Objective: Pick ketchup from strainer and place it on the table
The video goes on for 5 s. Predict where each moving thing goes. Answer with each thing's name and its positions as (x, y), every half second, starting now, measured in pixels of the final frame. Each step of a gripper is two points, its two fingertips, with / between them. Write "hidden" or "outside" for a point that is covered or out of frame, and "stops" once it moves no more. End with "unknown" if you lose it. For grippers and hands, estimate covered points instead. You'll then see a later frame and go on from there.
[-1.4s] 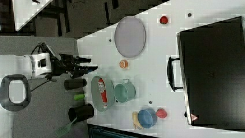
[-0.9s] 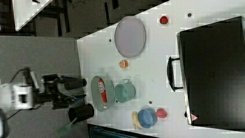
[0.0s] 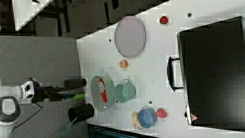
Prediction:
red ketchup bottle: (103, 92) (103, 92) (103, 92) (103, 92) (103, 92) (102, 91) (91, 90) (83, 86) (78, 74) (108, 60) (130, 61)
black robot gripper: (79, 88)/(75, 95) (81, 95)/(79, 99) (89, 96)/(88, 98) (99, 93)/(98, 95) (106, 91)/(105, 93) (104, 90)/(105, 91) (94, 90)/(95, 91) (86, 86)/(87, 87) (83, 74)/(84, 75) (113, 62)/(114, 62) (134, 63)/(136, 64)

